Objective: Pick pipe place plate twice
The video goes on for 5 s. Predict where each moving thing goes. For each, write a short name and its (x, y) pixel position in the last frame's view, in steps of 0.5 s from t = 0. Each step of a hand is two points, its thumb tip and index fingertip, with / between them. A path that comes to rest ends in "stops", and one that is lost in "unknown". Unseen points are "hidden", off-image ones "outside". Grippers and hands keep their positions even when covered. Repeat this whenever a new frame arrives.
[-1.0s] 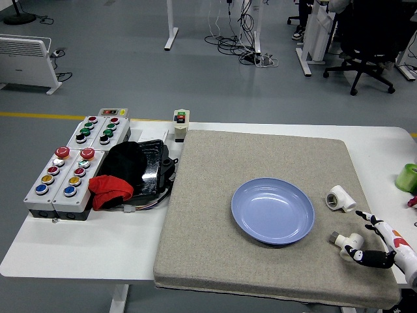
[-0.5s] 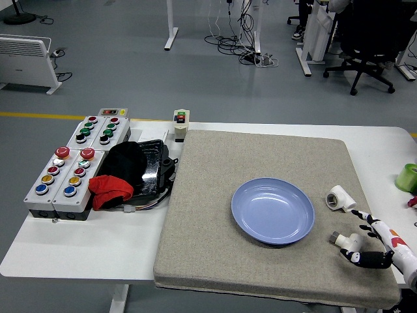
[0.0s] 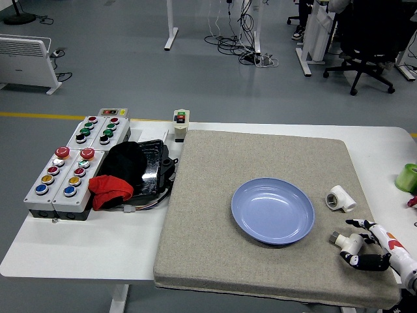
white tee pipe fitting with metal valve stem: (348, 245) (347, 235) (306, 215) (287, 218) (285, 224) stops
white tee pipe fitting with threaded socket: (340, 199) (340, 199) (340, 199) (340, 199) (340, 199) (340, 199) (340, 198) (339, 195) (333, 185) (328, 177) (276, 179)
small red object: (413, 202) (413, 202) (413, 202) (413, 202) (413, 202) (415, 190) hidden hidden hidden hidden hidden
five-fingered robot hand: (341, 253)/(347, 221) (339, 243)/(344, 218) (300, 226)/(302, 200) (285, 224)/(286, 188) (314, 206)/(318, 168) (328, 206)/(332, 172) (333, 212)/(333, 181) (335, 205)/(335, 181) (337, 192)/(330, 177) (332, 184)/(326, 168) (283, 186)/(272, 171)
human hand: outside outside outside outside outside (414, 164)/(403, 171) (416, 176)/(413, 184) (416, 163)/(411, 168) outside outside outside

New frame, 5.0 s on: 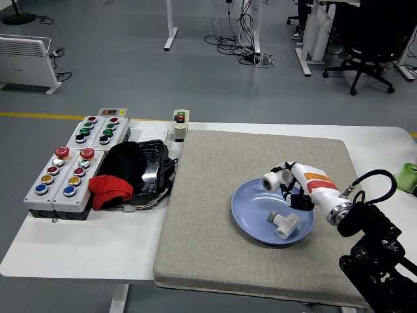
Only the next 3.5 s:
white tee pipe fitting with metal valve stem: (285, 224) (285, 224) (285, 224) (285, 224) (285, 224) (285, 224) (288, 216) (293, 203)
white tee pipe fitting with threaded socket: (276, 179) (253, 199) (252, 212) (252, 212) (252, 212) (252, 212) (259, 206) (268, 198)
five-fingered robot hand: (283, 186)/(272, 171) (271, 202)/(262, 170) (291, 176)/(299, 134) (372, 145)/(404, 119) outside outside outside outside
human hand: outside outside outside outside outside outside (305, 208)/(279, 205) (298, 213)/(281, 209)

